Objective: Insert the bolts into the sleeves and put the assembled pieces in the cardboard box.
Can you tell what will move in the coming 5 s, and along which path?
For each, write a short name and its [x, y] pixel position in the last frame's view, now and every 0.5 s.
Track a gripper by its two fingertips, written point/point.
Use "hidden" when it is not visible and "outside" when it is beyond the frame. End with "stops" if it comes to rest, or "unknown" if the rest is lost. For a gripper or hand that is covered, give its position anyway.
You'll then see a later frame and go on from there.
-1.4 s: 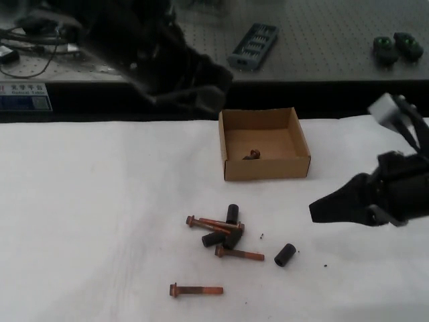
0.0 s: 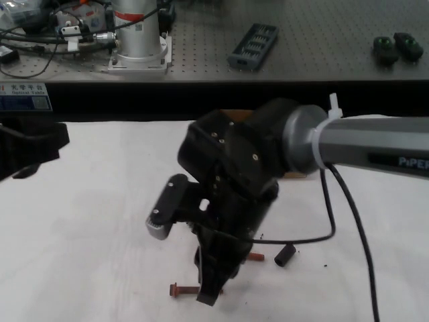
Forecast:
copper flange bolt: [196, 290] [196, 290] [196, 290] [196, 293] [197, 292] [200, 236] [298, 146] [344, 180] [395, 171] [407, 166] [408, 163]
robot's left gripper: [39, 135]/[61, 134] [30, 118]/[52, 116] [20, 135]/[42, 134] [14, 136]/[36, 135] outside/[1, 110] [9, 131]/[30, 133] [106, 162]/[123, 165] [244, 198]/[259, 205] [269, 224]/[282, 232] [281, 241]/[294, 250] [279, 235]/[296, 246]
robot's right gripper: [207, 279]/[212, 266] [202, 282]/[204, 268] [196, 287]/[198, 273] [185, 302]/[186, 288] [185, 295]/[185, 291] [195, 213]/[197, 209] [295, 141]/[298, 139] [343, 172]/[346, 170] [398, 154]/[402, 152] [407, 149]/[411, 147] [409, 147]/[413, 145]

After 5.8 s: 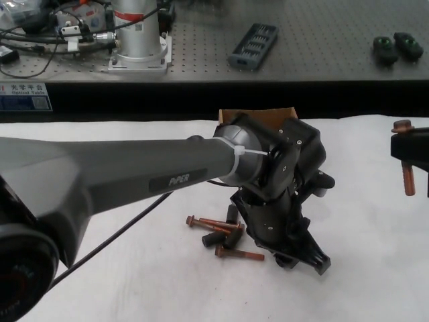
copper flange bolt: [406, 158] [406, 154] [406, 154] [406, 154] [397, 138] [380, 110] [357, 114] [311, 170] [288, 197] [276, 215] [265, 229]
black sleeve: [286, 256] hidden hidden hidden hidden hidden [270, 203] [254, 230] [253, 266] [256, 280] [259, 286]
robot's left gripper: [284, 248]/[299, 260] [284, 258]/[299, 271] [292, 266]/[306, 278] [299, 257]/[307, 265] [298, 169]/[308, 174] [272, 171]/[284, 174] [270, 210]/[281, 212] [252, 234]/[261, 234] [252, 277]/[260, 279] [246, 296]/[254, 302] [256, 294]/[264, 302]
robot's right gripper: [407, 141]/[411, 139] [407, 137]/[411, 135] [407, 137]/[411, 135] [407, 137]/[411, 135] [413, 116]/[417, 114] [378, 93]/[380, 93] [364, 95]/[365, 97] [311, 154]/[312, 155] [286, 184]/[288, 185] [285, 194]/[287, 195] [260, 215]/[262, 216]

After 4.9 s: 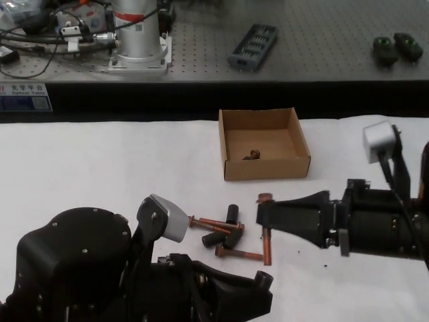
copper flange bolt: [266, 229] [263, 231] [261, 230] [259, 229] [257, 224] [258, 196] [260, 128] [261, 121] [258, 126] [250, 136] [242, 145]
black sleeve: [259, 286] [259, 286] [257, 279] [255, 267] [256, 233] [260, 183] [263, 118] [264, 114] [262, 120] [252, 132] [242, 145]
robot's left gripper: [256, 292]/[263, 300] [256, 295]/[264, 302] [258, 291]/[266, 297] [251, 269]/[259, 271] [252, 247]/[260, 248] [257, 199]/[265, 201] [260, 128]/[269, 129] [262, 120]/[270, 121] [261, 127]/[268, 128] [245, 120]/[252, 122] [249, 118]/[264, 121]
robot's right gripper: [261, 214]/[263, 215] [260, 215]/[262, 215] [260, 215]/[262, 216] [259, 215]/[260, 215] [257, 215]/[258, 215] [304, 172]/[307, 181] [337, 191]/[338, 195] [375, 260]/[376, 261] [384, 291]/[385, 291] [384, 291]/[385, 292] [384, 281]/[385, 282]

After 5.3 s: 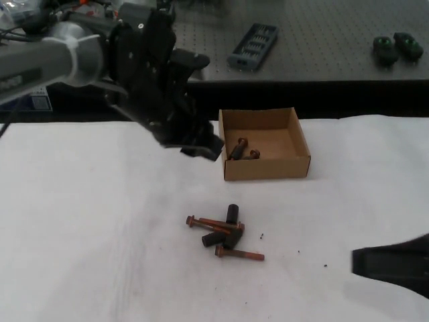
copper flange bolt: [239, 254] [239, 254] [239, 254] [239, 254] [239, 254] [240, 255] [240, 255] [240, 255] [239, 257] [247, 233] [275, 153]
robot's left gripper: [210, 141]/[224, 147] [124, 148]/[141, 155] [120, 161]/[134, 163] [117, 164]/[132, 166] [99, 230]/[114, 234] [101, 225]/[116, 229] [99, 219]/[115, 223] [96, 202]/[112, 207] [97, 199]/[113, 204] [98, 194]/[114, 199] [114, 164]/[130, 169]
robot's right gripper: [361, 258]/[363, 259] [282, 211]/[285, 211] [245, 231]/[248, 230] [255, 228]/[262, 223] [223, 245]/[230, 236] [226, 256]/[232, 246] [238, 261]/[243, 252] [243, 265]/[247, 255] [237, 271]/[241, 260] [238, 266]/[240, 263] [270, 137]/[273, 134]

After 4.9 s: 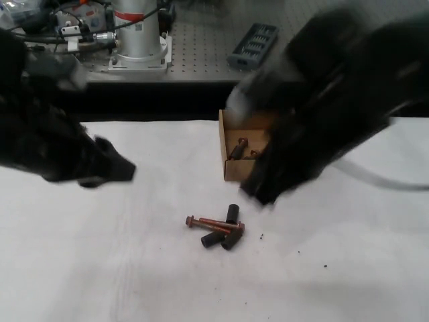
copper flange bolt: [263, 180] [324, 73] [374, 71] [381, 69] [385, 67] [385, 67] [385, 67] [385, 67] [385, 66] [349, 107] [313, 147]
black sleeve: [213, 239] [213, 239] [213, 239] [213, 239] [213, 239] [209, 240] [200, 242] [200, 241] [204, 241] [217, 242] [230, 244]
black sleeve: [232, 239] [232, 239] [232, 239] [232, 239] [232, 239] hidden hidden hidden [227, 251] [235, 256] [243, 262]
robot's left gripper: [109, 157]/[125, 162] [183, 234]/[197, 243] [210, 216]/[221, 228] [209, 220]/[220, 232] [217, 230]/[228, 242] [220, 236]/[230, 248] [206, 241]/[215, 254] [207, 242]/[214, 251] [212, 246]/[219, 252] [257, 125]/[267, 127] [235, 207]/[244, 207]
robot's right gripper: [251, 182]/[253, 180] [330, 56]/[334, 53] [382, 60]/[385, 58] [386, 59]/[389, 56] [386, 59]/[389, 56] [386, 59]/[389, 56] [386, 59]/[389, 56] [386, 59]/[389, 56] [386, 59]/[389, 56] [383, 13]/[385, 14] [319, 96]/[319, 98]

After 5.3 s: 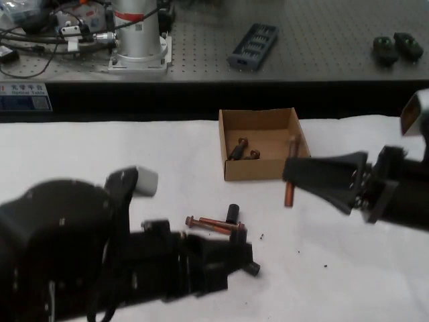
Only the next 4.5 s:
copper flange bolt: [292, 172] [275, 195] [280, 228] [280, 223] [281, 220] [280, 222] [277, 226] [269, 233] [266, 234] [271, 227]
black sleeve: [237, 245] [266, 284] [266, 279] [271, 282] [273, 282] [272, 286] [272, 291] [273, 293] [272, 290] [269, 280]
robot's left gripper: [236, 246]/[246, 248] [265, 294]/[274, 299] [263, 286]/[273, 290] [269, 292]/[278, 296] [268, 293]/[277, 297] [270, 301]/[279, 306] [270, 301]/[279, 304] [271, 305]/[280, 308] [270, 302]/[279, 305] [268, 292]/[277, 295]
robot's right gripper: [290, 167]/[290, 169] [272, 184]/[272, 186] [278, 227]/[278, 228] [279, 218]/[279, 219] [279, 217]/[279, 218] [279, 218]/[279, 220] [278, 221]/[278, 223] [262, 234]/[262, 235] [262, 230]/[262, 232] [268, 224]/[268, 225]

